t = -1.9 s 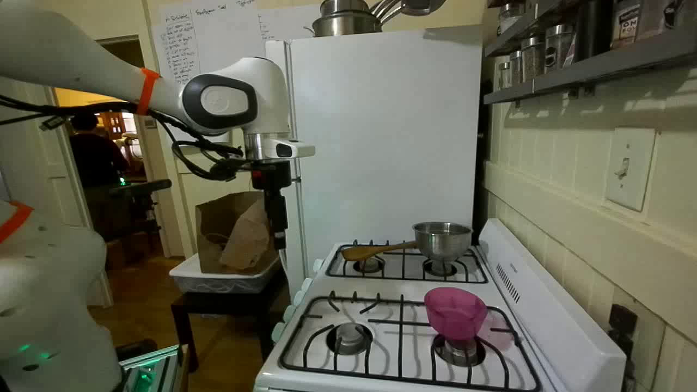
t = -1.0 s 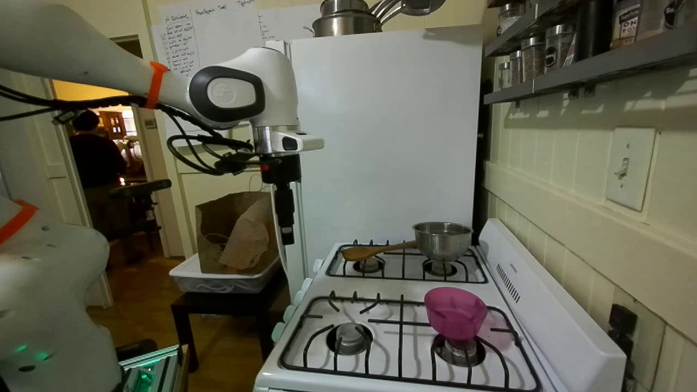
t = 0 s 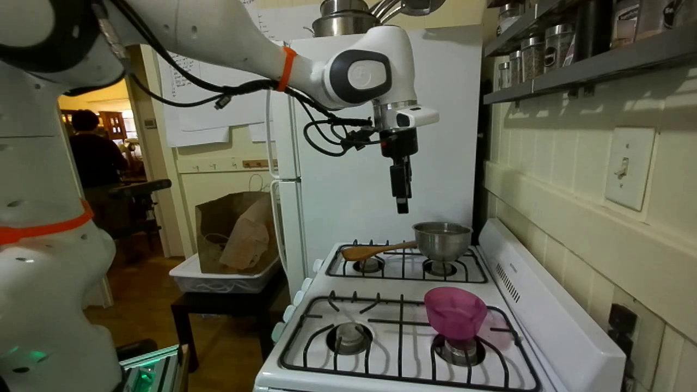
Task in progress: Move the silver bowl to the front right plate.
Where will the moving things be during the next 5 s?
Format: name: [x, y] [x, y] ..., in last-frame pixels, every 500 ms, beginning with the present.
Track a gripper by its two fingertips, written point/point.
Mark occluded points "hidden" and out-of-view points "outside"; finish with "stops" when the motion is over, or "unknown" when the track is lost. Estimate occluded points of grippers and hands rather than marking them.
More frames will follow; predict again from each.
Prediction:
silver metal bowl: [442, 241] [442, 241] [442, 241] [442, 241] [442, 241] [442, 241] [442, 241] [438, 239] [423, 220] [389, 217] [369, 223]
gripper: [404, 213]/[407, 200] [415, 217]/[416, 205] [421, 216]/[422, 205] [452, 230]/[449, 216] [462, 237]/[453, 222] [458, 242]/[449, 226] [455, 246]/[450, 238] [451, 247]/[449, 243] [437, 232]/[436, 230] [399, 223]/[398, 222] [371, 230]/[371, 229]

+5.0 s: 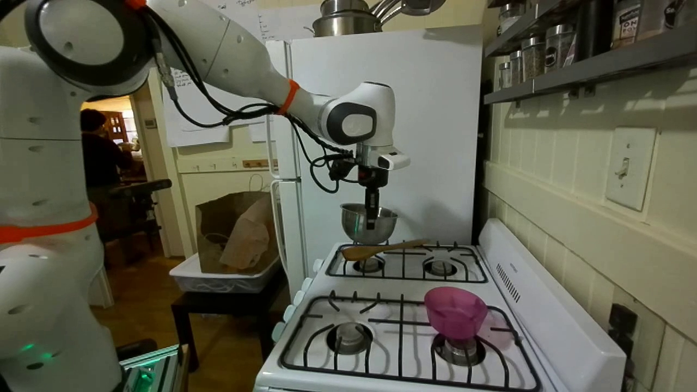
silver metal bowl: [369, 223] [370, 225] [361, 239] [352, 253] [355, 253] [355, 253] [348, 258] [348, 265] [348, 279] [346, 291] [350, 295]
gripper: [371, 230]/[371, 229] [372, 233]/[372, 231] [357, 245]/[357, 244] [333, 263]/[334, 262] [322, 266]/[325, 264] [324, 263]/[327, 262] [311, 267]/[314, 266] [312, 272]/[315, 270] [308, 281]/[312, 280] [306, 289]/[309, 289] [308, 293]/[311, 292]

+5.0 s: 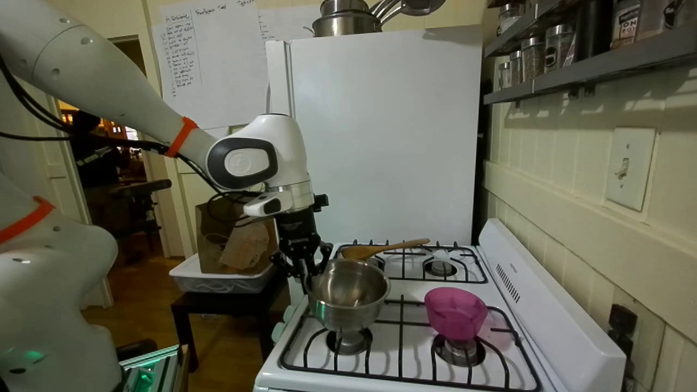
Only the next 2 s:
gripper: [308, 293]/[311, 292] [301, 294]/[318, 292] [287, 281]/[326, 274] [243, 240]/[285, 232] [195, 188]/[244, 181]

